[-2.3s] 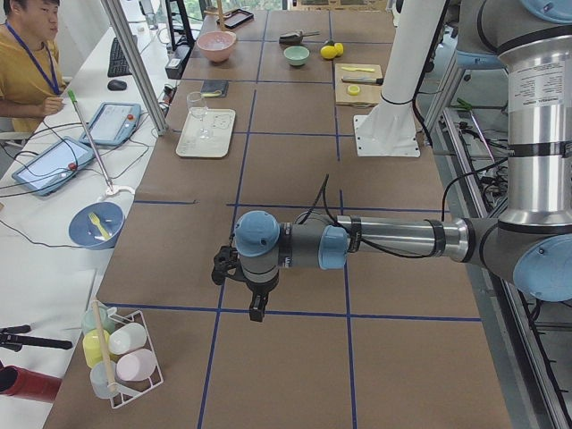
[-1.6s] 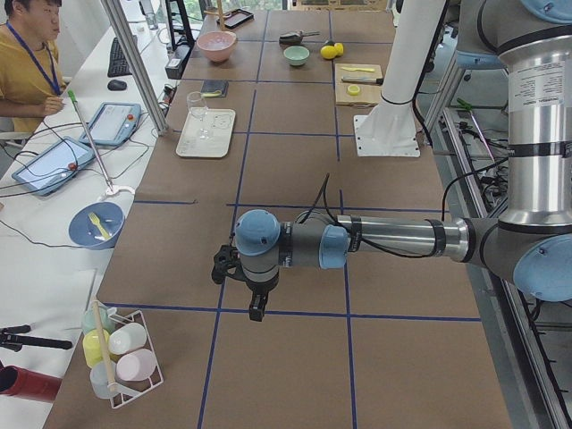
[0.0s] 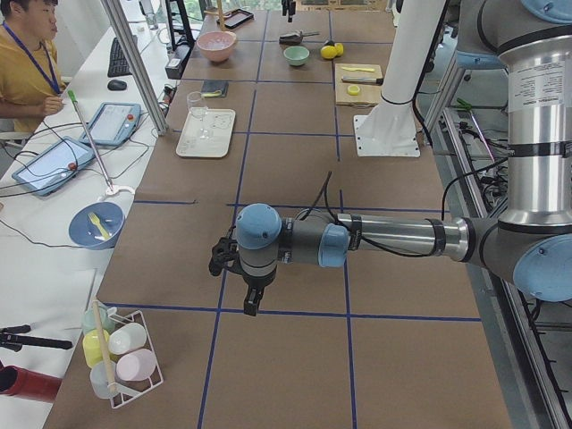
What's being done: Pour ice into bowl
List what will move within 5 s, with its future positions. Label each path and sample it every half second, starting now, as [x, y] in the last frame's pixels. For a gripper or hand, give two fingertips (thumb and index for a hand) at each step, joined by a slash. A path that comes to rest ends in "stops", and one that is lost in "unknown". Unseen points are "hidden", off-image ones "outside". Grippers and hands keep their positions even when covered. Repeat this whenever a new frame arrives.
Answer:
green bowl: [297, 55] [297, 55] [296, 56] [295, 57] [291, 64] [285, 75] [282, 93] [282, 123] [282, 151] [282, 154] [281, 156]
robot's right gripper: [290, 22]/[285, 16] [294, 43]/[290, 36] [295, 54]/[292, 47] [293, 53]/[293, 53] [288, 53]/[288, 53] [280, 64]/[280, 64] [280, 88]/[280, 88] [282, 121]/[282, 121] [283, 142]/[283, 142] [282, 146]/[282, 145] [276, 144]/[278, 137]

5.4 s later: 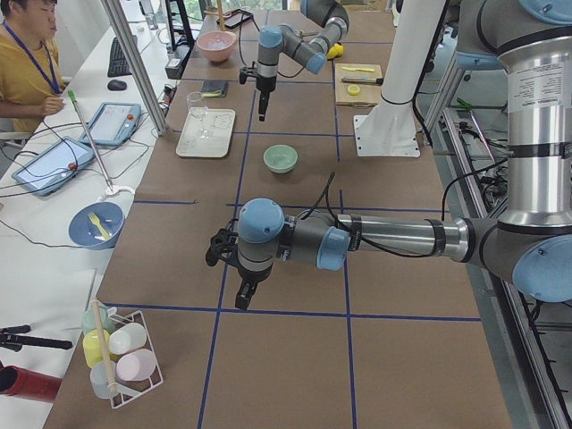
robot's left gripper: [245, 303]/[258, 273] [232, 293]/[250, 265] [216, 273]/[239, 250] [218, 241]/[240, 220] [248, 235]/[261, 212] [268, 238]/[276, 215] [281, 243]/[286, 220] [284, 254]/[287, 232] [277, 257]/[280, 235] [273, 255]/[278, 234] [271, 255]/[275, 235]
robot's right gripper: [262, 119]/[264, 109] [251, 73]/[249, 64] [253, 32]/[248, 25] [268, 14]/[263, 7] [273, 14]/[268, 7] stops

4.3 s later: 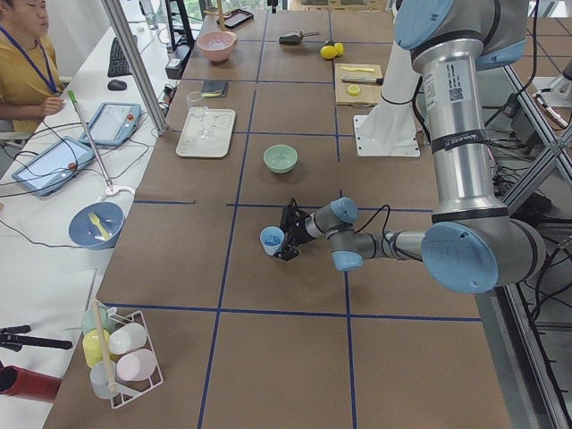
light blue cup: [272, 240] [270, 240] [269, 240] [267, 240] [259, 223] [250, 204] [242, 188] [234, 177] [238, 165] [246, 157] [251, 154]
robot's left gripper: [275, 256]/[279, 234] [272, 255]/[276, 235] [269, 255]/[273, 235] [266, 256]/[270, 236] [264, 250]/[268, 234] [246, 227]/[254, 216] [233, 195]/[244, 186] [224, 185]/[235, 178] [227, 170]/[238, 166] [239, 162]/[249, 162] [242, 154]/[251, 160]

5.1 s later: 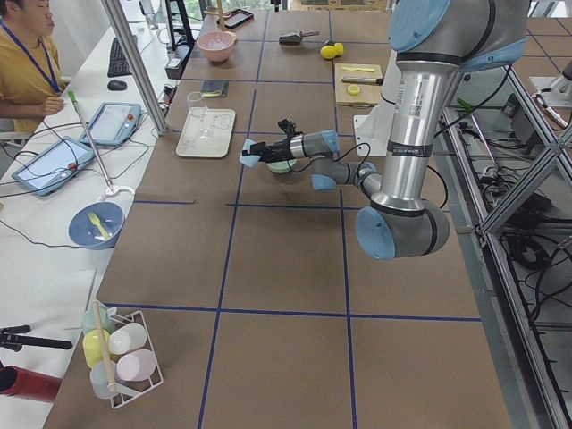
light blue cup: [252, 153] [255, 154] [258, 155] [262, 155] [263, 154] [263, 153] [264, 152] [264, 143] [264, 134] [265, 128] [267, 122]
hand on the left: [63, 98]/[64, 104] [63, 98]/[64, 104] [63, 98]/[64, 104] [63, 98]/[64, 104] [63, 98]/[64, 104] [63, 98]/[64, 104] [64, 98]/[64, 104] [65, 94]/[67, 99] [67, 89]/[70, 95] stops
robot's left gripper: [244, 152]/[252, 159] [246, 149]/[252, 160] [251, 152]/[256, 165] [255, 149]/[260, 164] [256, 146]/[260, 162] [257, 144]/[260, 161] [256, 144]/[259, 161] [257, 144]/[259, 160] [257, 127]/[260, 144] [258, 124]/[263, 135] [258, 126]/[265, 125]

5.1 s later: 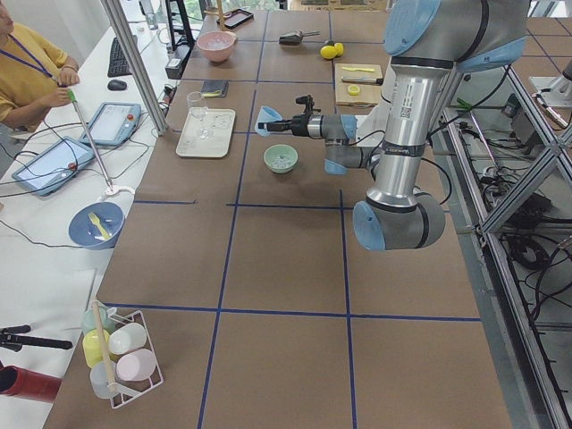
light blue cup: [267, 121] [262, 141] [258, 172] [256, 210] [257, 237] [266, 241] [268, 242] [271, 243] stops
hand on the left: [67, 89]/[71, 94] [68, 89]/[71, 94] [57, 75]/[61, 77] [38, 50]/[44, 47] [22, 30]/[29, 24] [15, 24]/[21, 18] [19, 27]/[25, 22] [23, 30]/[30, 25] [34, 42]/[40, 40] [50, 59]/[55, 60] [66, 76]/[69, 81]
robot's left gripper: [259, 127]/[266, 124] [256, 148]/[263, 139] [247, 189]/[253, 176] [252, 228]/[254, 211] [251, 252]/[252, 235] [263, 254]/[265, 237] [263, 257]/[266, 241] [266, 255]/[269, 240] [267, 255]/[271, 239] [268, 253]/[272, 232] [261, 243]/[268, 223]

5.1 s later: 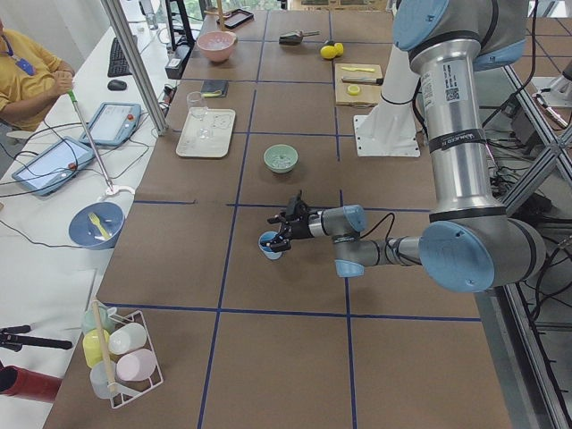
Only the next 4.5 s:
hand on the left: [69, 80]/[72, 85] [68, 80]/[72, 86] [56, 65]/[62, 69] [51, 57]/[59, 62] [55, 62]/[63, 69] stops
hand on the right: [56, 75]/[61, 80] [58, 76]/[63, 80] [56, 68]/[56, 73] [56, 63]/[53, 70] [61, 65]/[59, 72] [63, 65]/[64, 74] [63, 65]/[65, 74] [63, 64]/[65, 73] [59, 72]/[62, 80] [55, 79]/[60, 87]
robot's left gripper: [257, 243]/[264, 222] [236, 240]/[247, 221] [213, 255]/[231, 237] [211, 287]/[230, 263] [227, 308]/[238, 277] [241, 310]/[248, 277] [239, 309]/[246, 276] stops
robot's right gripper: [283, 9]/[280, 2] [283, 9]/[279, 2] [283, 8]/[279, 1] [281, 6]/outside [280, 9]/[276, 3] [280, 31]/[275, 26] [284, 71]/[280, 65] [276, 114]/[277, 102] [275, 143]/[277, 128] [279, 151]/[280, 137]

